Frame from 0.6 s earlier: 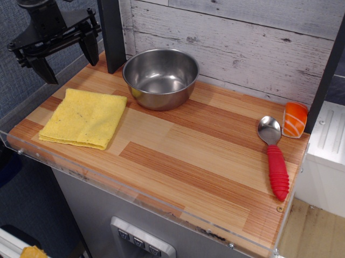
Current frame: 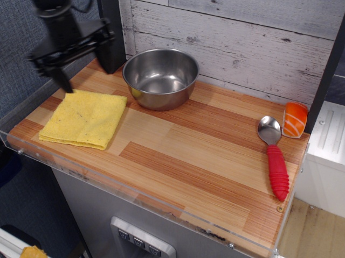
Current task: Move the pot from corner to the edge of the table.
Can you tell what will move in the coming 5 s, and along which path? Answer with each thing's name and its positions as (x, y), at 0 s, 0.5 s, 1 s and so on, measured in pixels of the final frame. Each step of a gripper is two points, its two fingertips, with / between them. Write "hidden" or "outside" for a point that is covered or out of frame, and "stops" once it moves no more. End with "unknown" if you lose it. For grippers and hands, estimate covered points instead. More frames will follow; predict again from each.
stainless steel pot: (161, 80) (161, 80) (161, 80) (161, 80) (163, 80) (164, 76) (162, 53) (153, 64) (159, 94) (172, 127) (180, 146)
black robot gripper: (71, 92)/(110, 73) (94, 97)/(127, 79) (116, 101)/(143, 85) (135, 104)/(154, 91) (137, 104)/(145, 97) (136, 96)/(144, 90) (130, 74)/(137, 67) (112, 88)/(121, 81) (113, 119)/(123, 112) (128, 150)/(137, 143) (138, 172)/(148, 166)

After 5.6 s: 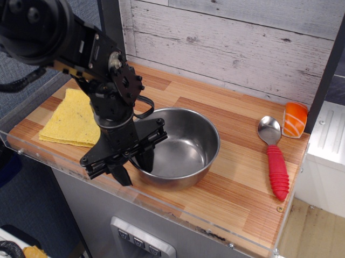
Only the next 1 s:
black robot gripper: (128, 185)/(148, 173) (118, 188)/(159, 167) (114, 147)/(158, 124)

